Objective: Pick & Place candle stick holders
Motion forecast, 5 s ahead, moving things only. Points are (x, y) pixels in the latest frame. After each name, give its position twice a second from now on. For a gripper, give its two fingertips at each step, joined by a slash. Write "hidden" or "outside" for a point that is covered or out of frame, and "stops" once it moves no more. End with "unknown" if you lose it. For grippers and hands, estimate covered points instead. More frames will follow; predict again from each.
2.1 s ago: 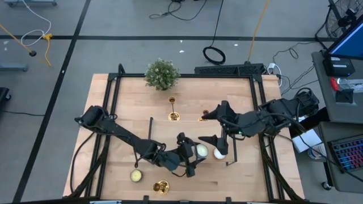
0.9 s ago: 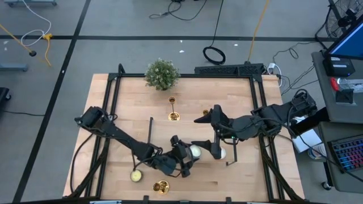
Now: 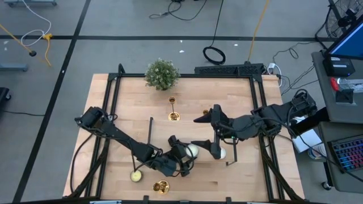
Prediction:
robot's left gripper: (191, 145)/(196, 157) (190, 144)/(195, 157) (186, 141)/(192, 155) (186, 143)/(191, 156) (186, 142)/(192, 156) (181, 132)/(186, 144) (182, 136)/(182, 136) (184, 128)/(184, 128) (185, 136)/(185, 136) (186, 138)/(186, 138) (188, 139)/(188, 139)
robot's right gripper: (191, 141)/(194, 121) (190, 140)/(193, 120) (189, 138)/(192, 118) (189, 137)/(192, 118) (188, 135)/(192, 116) (188, 135)/(192, 116) (193, 136)/(198, 119) (200, 136)/(205, 119) (204, 131)/(203, 116) (206, 135)/(204, 119) (206, 135)/(204, 119)

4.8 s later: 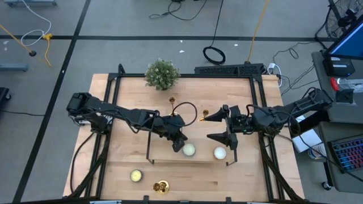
robot's left gripper: (187, 139)/(187, 139) (187, 141)/(187, 141) (187, 143)/(187, 143) (186, 145)/(186, 145) (187, 139)/(187, 139) (190, 131)/(190, 131) (179, 127)/(179, 127) (167, 122)/(167, 122) (163, 106)/(163, 106) stops
robot's right gripper: (206, 135)/(204, 119) (206, 135)/(204, 119) (206, 135)/(204, 119) (206, 135)/(204, 119) (206, 134)/(204, 119) (207, 134)/(204, 119) (210, 140)/(204, 123) (201, 121)/(200, 108) (203, 118)/(199, 106) (195, 113)/(197, 101) (185, 110)/(192, 101)

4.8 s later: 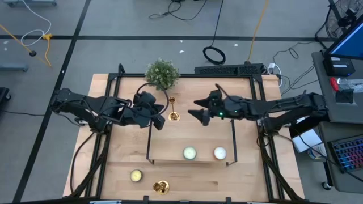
tall gold candlestick holder: (174, 109) (174, 109) (174, 109) (174, 109) (174, 109) (174, 109) (174, 109) (174, 109) (174, 109) (174, 107) (181, 92)
robot's right gripper: (188, 110)/(193, 102) (184, 114)/(190, 102) (176, 111)/(182, 101) (173, 112)/(178, 103) (172, 109)/(177, 100) (168, 110)/(173, 102) (167, 111)/(171, 102) (168, 107)/(171, 101) (169, 106)/(171, 103) (170, 104)/(170, 103) (177, 85)/(177, 85)

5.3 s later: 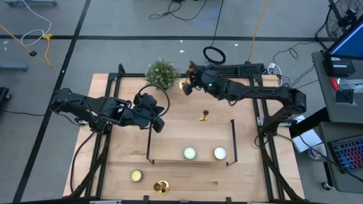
tall gold candlestick holder: (187, 77) (195, 77) (201, 95) (199, 112) (192, 115) (190, 114) (191, 114) (191, 113) (191, 113) (190, 116) (189, 118)
robot's right gripper: (187, 71)/(187, 71) (197, 67)/(197, 66) (202, 85)/(202, 85) (200, 106)/(200, 105) (188, 110)/(189, 109) (186, 106)/(186, 105) (188, 108)/(188, 108) (188, 109)/(188, 108) (190, 107)/(190, 106) (186, 112)/(187, 111) (186, 111)/(186, 111)

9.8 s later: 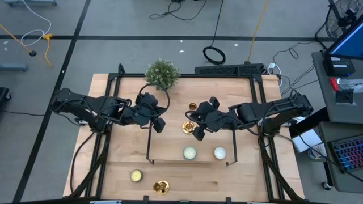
robot's right gripper: (191, 116)/(191, 115) (192, 116)/(192, 115) (194, 115)/(194, 115) (193, 116)/(194, 115) (192, 116)/(193, 115) (192, 115)/(193, 115) (192, 116)/(193, 114) (191, 118)/(194, 113) (191, 127)/(196, 118) (210, 127)/(216, 117) (223, 121)/(231, 113)

